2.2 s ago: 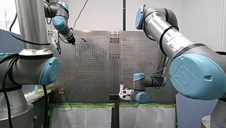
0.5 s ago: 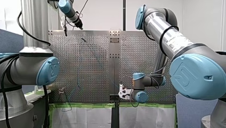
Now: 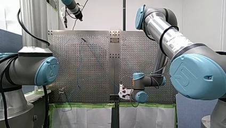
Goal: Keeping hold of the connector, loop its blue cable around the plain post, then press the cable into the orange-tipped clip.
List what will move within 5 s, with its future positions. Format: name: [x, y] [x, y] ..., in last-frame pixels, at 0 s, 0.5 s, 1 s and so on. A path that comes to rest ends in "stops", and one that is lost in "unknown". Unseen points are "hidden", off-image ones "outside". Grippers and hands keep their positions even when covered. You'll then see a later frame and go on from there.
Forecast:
robot's left gripper: [81, 18] [81, 15] [82, 19] [82, 21] [80, 25] [80, 29] [82, 30] [85, 30] [82, 34] stops

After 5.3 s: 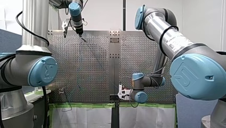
robot's left gripper: [80, 34] [85, 34] [91, 32] [96, 34] [101, 43] [94, 47] [90, 45] [93, 48] [91, 49] [92, 52] [95, 60]

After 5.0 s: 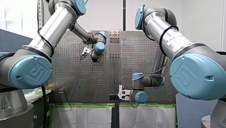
blue cable with connector: [86, 71] [85, 71] [85, 71] [85, 71] [84, 71] [83, 72] [83, 73] [84, 85] [88, 107] [89, 110] [90, 110]
robot's left gripper: [95, 60] [100, 69] [104, 80] [107, 84] [110, 92] [112, 93] [112, 92] [111, 91] [112, 90] [113, 90] [115, 89]
robot's right gripper: [127, 93] [127, 93] [126, 93] [126, 93] [126, 93] [127, 93] [127, 93] [128, 93] [130, 93] [133, 92] [136, 91]

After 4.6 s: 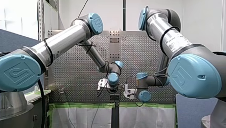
blue cable with connector: [89, 110] [90, 110] [91, 110] [92, 110] [92, 110] [92, 110] [93, 110] stops
robot's left gripper: [114, 89] [115, 90] [116, 88] [116, 87] [114, 90] [113, 91] [112, 91] [113, 91] [115, 90] [115, 94] [115, 94]
robot's right gripper: [134, 92] [137, 91] [139, 91] [141, 89] [142, 89] [142, 89] [141, 89] [141, 90] stops

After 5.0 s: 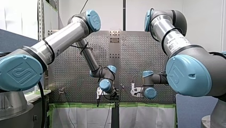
robot's left gripper: [115, 94] [115, 89] [115, 87] [116, 87] [114, 87] [115, 88] [115, 90] [108, 93] [106, 93] [105, 95] [105, 90]
robot's right gripper: [141, 91] [141, 91] [140, 91] [140, 91] [140, 92] [138, 94] [134, 94] [130, 93] [126, 92] stops

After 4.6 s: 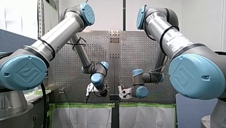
robot's left gripper: [105, 94] [105, 89] [104, 83] [103, 76] [100, 80] [98, 88] [100, 94] [106, 91] [107, 93] [104, 99] [108, 99]

